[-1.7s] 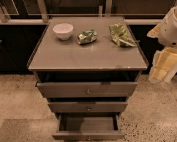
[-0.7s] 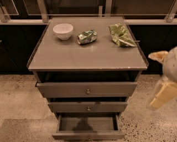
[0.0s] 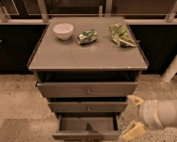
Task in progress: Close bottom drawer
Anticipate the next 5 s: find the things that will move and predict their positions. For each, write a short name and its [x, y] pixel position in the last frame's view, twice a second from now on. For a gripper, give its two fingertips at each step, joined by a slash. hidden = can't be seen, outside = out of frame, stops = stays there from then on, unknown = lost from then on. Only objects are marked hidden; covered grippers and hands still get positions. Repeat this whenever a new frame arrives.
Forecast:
robot gripper with yellow fingers: [128, 97]/[122, 139] [120, 118]/[117, 141] [115, 127]/[115, 141] [113, 129]/[114, 139] [114, 128]/[113, 131] [117, 125]/[117, 127] [118, 125]/[117, 128] [117, 127]/[116, 130] [114, 132]/[114, 135] [112, 135]/[112, 138] [112, 137]/[112, 139]

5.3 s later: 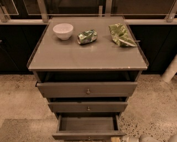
gray wooden drawer with knob: [88, 127] [88, 126] [88, 123] [88, 120] [88, 118] [88, 116] [88, 114] [88, 113] stops
robot gripper with yellow fingers: [111, 138]/[111, 140] [111, 138]/[111, 140] [111, 135]/[111, 137] [110, 132]/[110, 134] [109, 129]/[109, 131] [109, 126]/[109, 129] [108, 124]/[108, 126] [106, 120]/[106, 122] [107, 122]/[107, 124] [110, 127]/[109, 129] [115, 133]/[115, 135]

